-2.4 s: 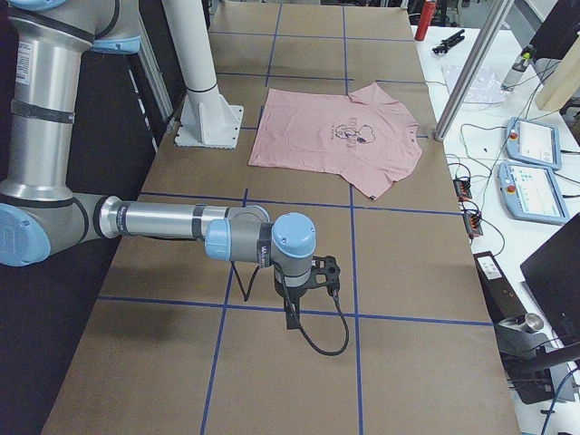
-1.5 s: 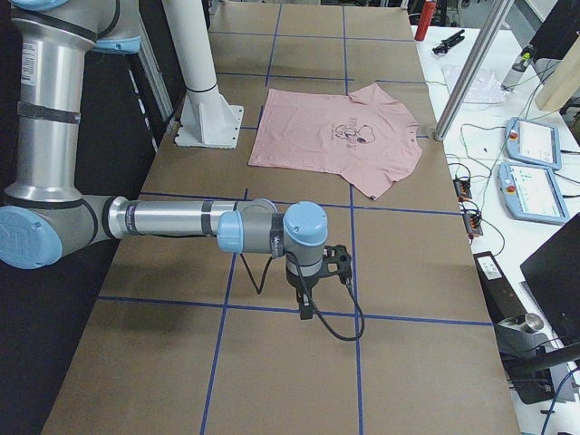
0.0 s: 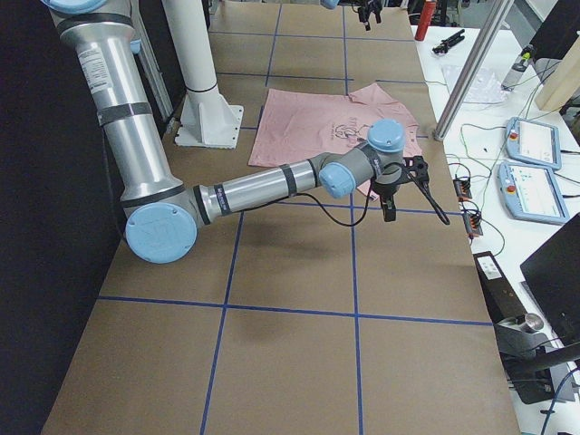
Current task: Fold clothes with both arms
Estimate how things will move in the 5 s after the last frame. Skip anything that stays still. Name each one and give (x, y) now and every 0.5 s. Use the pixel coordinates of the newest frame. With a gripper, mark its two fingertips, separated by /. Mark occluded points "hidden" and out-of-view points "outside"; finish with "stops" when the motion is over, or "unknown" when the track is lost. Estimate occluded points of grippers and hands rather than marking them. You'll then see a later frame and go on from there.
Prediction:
robot's left gripper: (379, 25)/(369, 32) (378, 29)/(368, 36) (378, 28)/(368, 35) (378, 28)/(368, 35) (379, 28)/(368, 35) (378, 28)/(368, 35) (378, 27)/(368, 35) (378, 27)/(367, 35) (378, 28)/(368, 35) (378, 28)/(368, 36) (374, 42)/(368, 49)
robot's right gripper: (382, 195)/(388, 221) (385, 179)/(384, 198) (379, 188)/(379, 202) (374, 190)/(374, 204) (373, 191)/(373, 202) (374, 194)/(374, 198) (376, 189)/(376, 189) (378, 162)/(378, 162) (375, 147)/(375, 148) (379, 134)/(377, 144) (388, 129)/(389, 145)

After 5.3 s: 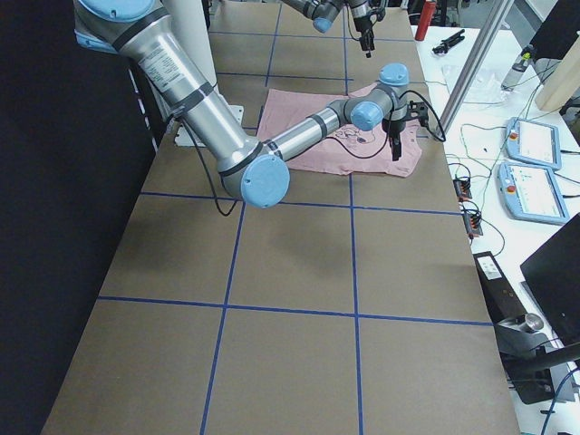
robot's left gripper: (373, 53)/(369, 60) (372, 71)/(372, 76) (374, 81)/(374, 86) (374, 83)/(374, 88) (374, 86)/(374, 87) (374, 84)/(374, 85) (372, 87)/(372, 87) (372, 104)/(372, 104) (372, 100)/(371, 106) (358, 83)/(354, 94) (335, 73)/(330, 82)
robot's right gripper: (391, 144)/(395, 162) (387, 162)/(393, 182) (384, 166)/(391, 187) (384, 167)/(391, 188) (385, 167)/(391, 187) (384, 167)/(390, 187) (384, 168)/(390, 188) (383, 168)/(389, 189) (382, 163)/(387, 184) (349, 142)/(347, 161) (300, 139)/(292, 157)

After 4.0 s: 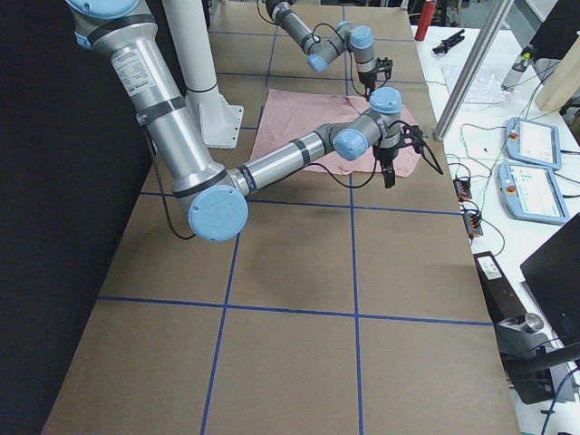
robot's left gripper: (372, 99)/(370, 106) (357, 81)/(352, 92) (331, 73)/(327, 81) (301, 74)/(300, 80) (284, 83)/(284, 88) (275, 87)/(275, 92) (274, 89)/(274, 94) (272, 91)/(272, 95) stops
robot's right gripper: (381, 162)/(385, 182) (344, 140)/(342, 160) (296, 139)/(288, 157) (271, 141)/(262, 154) (266, 141)/(257, 153) (267, 140)/(257, 153) (267, 140)/(258, 153) (267, 140)/(258, 153) (267, 140)/(258, 153) (264, 143)/(255, 153) (260, 151)/(252, 160)

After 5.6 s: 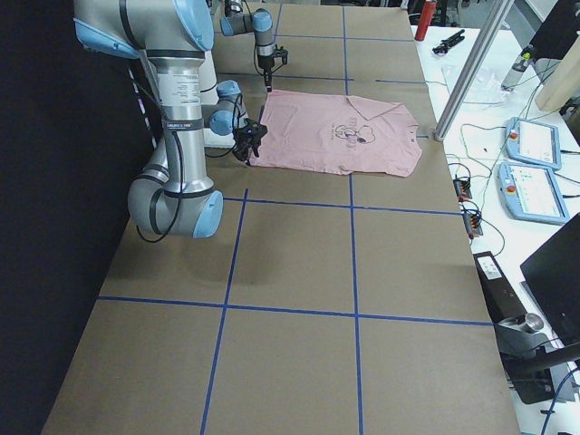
pink T-shirt: (336, 134) (336, 134) (336, 134) (331, 132) (325, 128) (321, 126) (323, 129) (326, 131) (335, 131) stops
robot's left gripper: (270, 93)/(270, 93) (270, 93)/(270, 93) (270, 93)/(270, 93) (270, 92)/(270, 92) (264, 82)/(264, 82) (256, 50)/(256, 50) (271, 50)/(271, 50) (313, 56)/(313, 57) (342, 64)/(342, 65) (363, 79)/(363, 80) (369, 70)/(366, 80)
robot's right gripper: (257, 157)/(249, 165) (256, 160)/(249, 168) (254, 161)/(249, 165) (251, 161)/(251, 161) (252, 146)/(252, 146) (240, 116)/(240, 116) (254, 110)/(254, 110) (307, 126)/(307, 126) (345, 142)/(344, 142) (376, 157)/(376, 157) (388, 148)/(385, 159)

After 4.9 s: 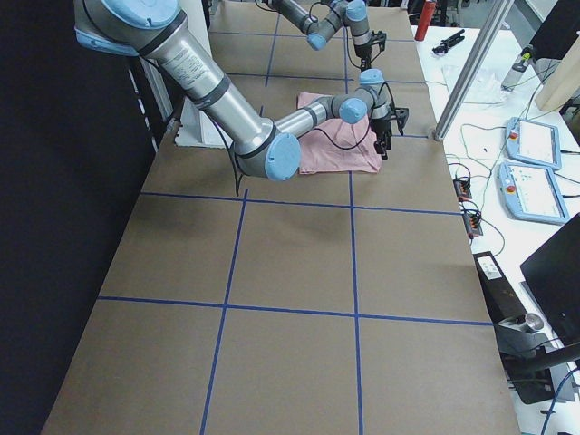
pink T-shirt: (339, 133) (339, 133) (339, 133) (339, 133) (339, 133) (339, 132) (340, 128) (345, 123) (354, 116) (362, 109) (364, 108)
robot's left gripper: (369, 75)/(368, 81) (355, 65)/(351, 76) (320, 79)/(318, 88) (304, 93)/(303, 99) (301, 97)/(301, 101) (301, 99)/(301, 99) (313, 90)/(313, 90) (351, 73)/(351, 73) (384, 75)/(384, 76) (394, 68)/(392, 72) (396, 48)/(389, 60)
robot's right gripper: (388, 153)/(385, 159) (379, 145)/(377, 161) (370, 144)/(368, 160) (368, 144)/(367, 160) (369, 144)/(367, 160) (369, 143)/(367, 159) (365, 131)/(366, 147) (356, 124)/(359, 142) (354, 122)/(357, 139) (351, 122)/(354, 139) (340, 111)/(344, 126)

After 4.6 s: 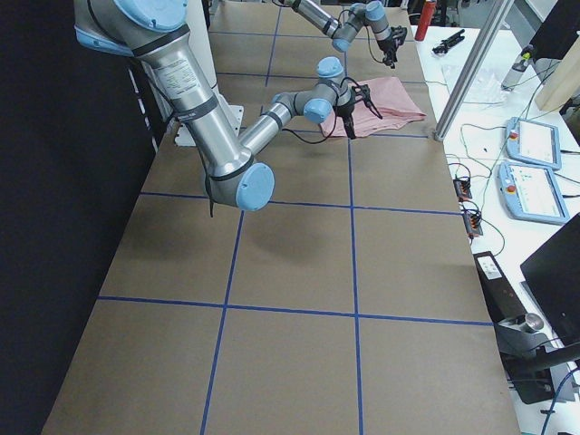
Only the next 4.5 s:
robot's left gripper: (395, 63)/(393, 68) (395, 47)/(389, 59) (393, 45)/(387, 57) stops
robot's right gripper: (350, 121)/(353, 138) (337, 110)/(341, 123) (329, 118)/(337, 125) (330, 128)/(337, 131) (330, 128)/(335, 131) (332, 130)/(333, 130) (332, 130)/(332, 130) (328, 143)/(328, 143) (329, 138)/(334, 142) (331, 124)/(334, 137)

